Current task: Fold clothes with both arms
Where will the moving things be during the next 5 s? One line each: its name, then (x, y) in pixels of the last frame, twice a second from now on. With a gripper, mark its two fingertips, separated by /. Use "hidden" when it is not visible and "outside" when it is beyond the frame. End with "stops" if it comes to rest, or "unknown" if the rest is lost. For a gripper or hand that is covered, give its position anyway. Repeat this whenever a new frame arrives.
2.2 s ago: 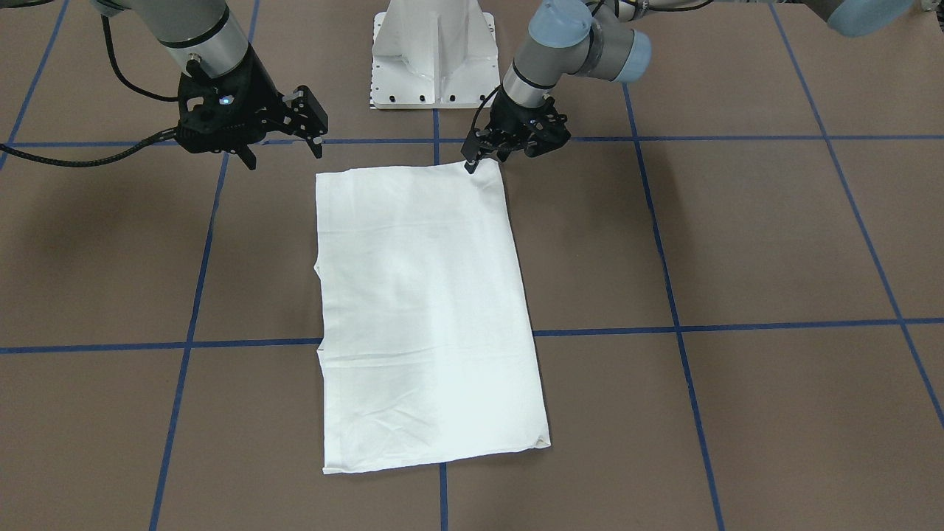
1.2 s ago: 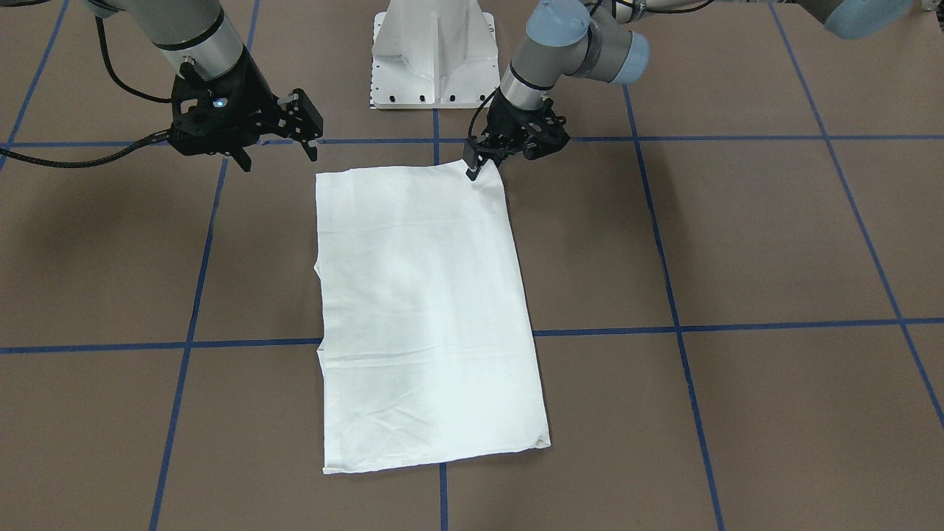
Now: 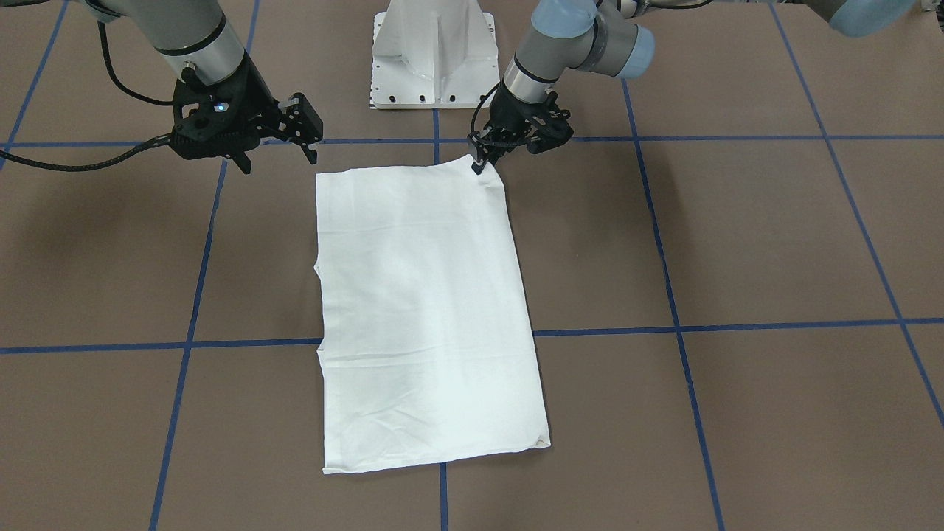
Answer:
robot's right gripper: (313, 161)/(253, 170) (313, 161)/(253, 170) (318, 161)/(259, 167) (348, 156)/(295, 148) (368, 160)/(324, 142) (371, 174)/(329, 155) (377, 183)/(337, 165) (377, 181)/(337, 161) (377, 182)/(338, 163) stops

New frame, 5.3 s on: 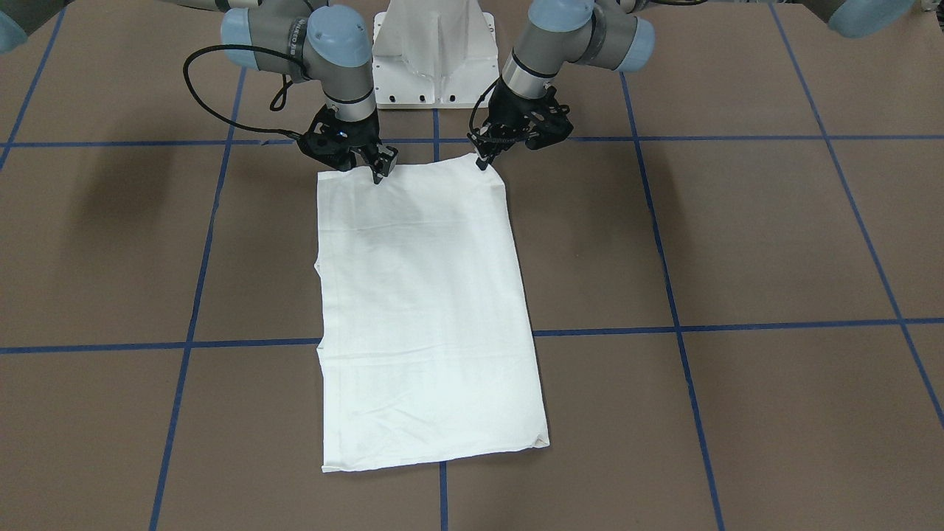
white cloth: (426, 316) (426, 315) (426, 312) (426, 274) (429, 205) (431, 215) (433, 240) (434, 261) stops
robot's left gripper: (481, 168)/(480, 169) (481, 169)/(480, 169) (476, 162)/(475, 162) (477, 128)/(476, 128) (479, 59)/(478, 59) (485, 77)/(484, 77) (509, 145)/(508, 145) (513, 207)/(512, 207) (520, 266)/(519, 267) (521, 275)/(520, 276) (543, 274)/(519, 288)
robot's right gripper: (379, 181)/(351, 168) (374, 175)/(370, 173) (377, 174)/(374, 173) (380, 133)/(377, 132) (384, 69)/(381, 68) (377, 108)/(373, 107) (372, 173)/(368, 172) (381, 239)/(377, 237) (383, 259)/(380, 258) (388, 267)/(384, 265) (404, 277)/(360, 257)

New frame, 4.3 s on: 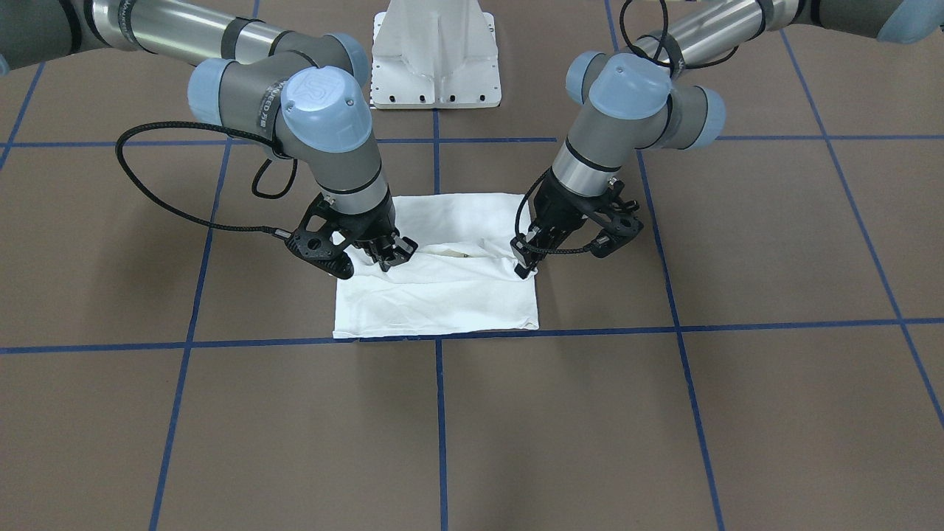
robot's left gripper: (522, 275)/(521, 275) (531, 273)/(516, 282) (562, 273)/(528, 294) (651, 297)/(610, 312) (861, 312)/(803, 314) outside outside outside outside outside outside
robot's right gripper: (387, 266)/(383, 264) (400, 274)/(373, 261) (394, 285)/(345, 262) (284, 330)/(227, 312) (75, 361)/(3, 351) outside outside outside outside outside outside

